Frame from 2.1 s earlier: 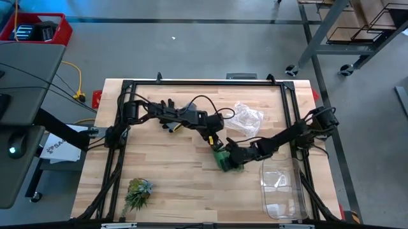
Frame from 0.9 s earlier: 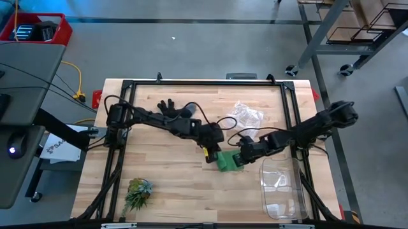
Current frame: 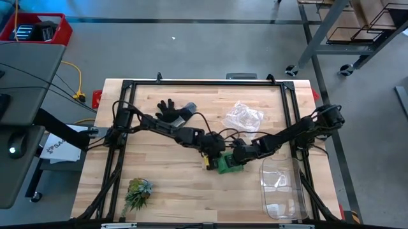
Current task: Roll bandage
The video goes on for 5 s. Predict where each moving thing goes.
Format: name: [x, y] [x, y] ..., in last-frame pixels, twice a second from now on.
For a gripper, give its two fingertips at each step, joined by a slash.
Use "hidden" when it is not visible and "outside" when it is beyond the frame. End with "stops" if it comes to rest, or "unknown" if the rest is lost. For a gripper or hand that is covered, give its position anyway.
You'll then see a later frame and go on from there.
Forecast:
green bandage: [229, 163] [226, 165] [225, 163] [226, 162] [225, 163] [224, 163] [223, 163] [221, 163] stops
robot's left gripper: [220, 157]/[220, 157] [212, 160]/[212, 160] [201, 157]/[201, 157] [220, 151]/[220, 151] [214, 154]/[214, 154] [200, 160]/[200, 160] [215, 154]/[215, 154] [204, 162]/[204, 162] [185, 161]/[185, 161] [200, 155]/[200, 155] [200, 168]/[200, 168]

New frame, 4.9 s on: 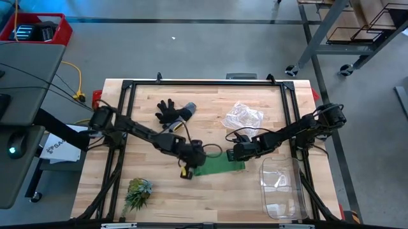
robot's left gripper: [201, 165]/[201, 165] [199, 167]/[199, 167] [203, 160]/[203, 160] [200, 166]/[200, 166] [189, 173]/[189, 173] [176, 167]/[176, 167] [195, 165]/[195, 165] [185, 170]/[185, 170] [176, 163]/[176, 163] [192, 152]/[192, 152] [197, 158]/[197, 158]

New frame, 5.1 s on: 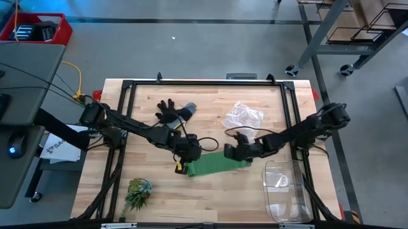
robot's left gripper: [196, 160]/[196, 160] [197, 162]/[197, 162] [191, 167]/[191, 167] [183, 168]/[183, 168] [184, 166]/[184, 166] [186, 166]/[186, 166] [190, 163]/[190, 163] [187, 161]/[187, 161] [189, 164]/[189, 164] [187, 164]/[187, 164] [193, 165]/[193, 165]
robot's right gripper: [225, 156]/[225, 156] [213, 164]/[213, 164] [215, 164]/[215, 164] [218, 163]/[218, 163] [218, 161]/[218, 161] [220, 161]/[220, 161] [221, 162]/[221, 162] stops

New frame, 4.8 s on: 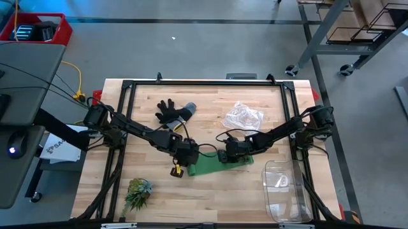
robot's left gripper: [190, 164]/[190, 164] [197, 165]/[197, 165] [190, 160]/[190, 160] [187, 164]/[187, 164] [189, 164]/[189, 164] [191, 164]/[191, 164] [198, 166]/[198, 166] [206, 168]/[206, 168] [205, 159]/[205, 159] [196, 167]/[196, 167] [198, 169]/[198, 169]

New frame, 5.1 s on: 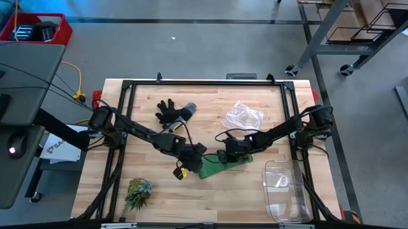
robot's left gripper: [199, 168]/[199, 168] [204, 167]/[204, 167] [214, 157]/[214, 157] [199, 168]/[199, 168] [199, 169]/[199, 169] [208, 166]/[208, 166] [200, 151]/[200, 151] [195, 156]/[195, 156] [196, 158]/[196, 158] [201, 160]/[201, 160] [209, 159]/[209, 159]
robot's right gripper: [223, 162]/[223, 162] [223, 162]/[223, 162] [223, 162]/[223, 162] [223, 162]/[223, 162] [223, 162]/[223, 162] [223, 162]/[223, 162] [222, 161]/[222, 161] [223, 159]/[223, 159] [228, 152]/[228, 152] [231, 148]/[231, 148] [253, 147]/[253, 147]

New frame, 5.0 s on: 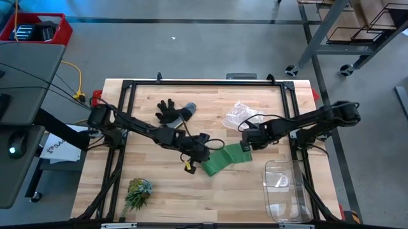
green bandage: [225, 158] [226, 158] [225, 158] [225, 158] [225, 158] [225, 158] [224, 162] [223, 164] [221, 166] stops
robot's left gripper: [209, 159]/[209, 159] [212, 159]/[212, 159] [208, 163]/[208, 163] [209, 160]/[209, 160] [212, 161]/[212, 161] [215, 160]/[215, 160] [208, 167]/[208, 167] [203, 171]/[203, 171] [201, 179]/[201, 179] [208, 173]/[208, 173] [213, 167]/[213, 167]
robot's right gripper: [253, 147]/[253, 147] [251, 150]/[251, 150] [250, 153]/[250, 153] [249, 153]/[249, 153] [250, 153]/[250, 153] [249, 153]/[249, 153] [248, 161]/[248, 161] [244, 168]/[244, 168] [240, 167]/[240, 167] [242, 159]/[242, 159] [231, 161]/[231, 161]

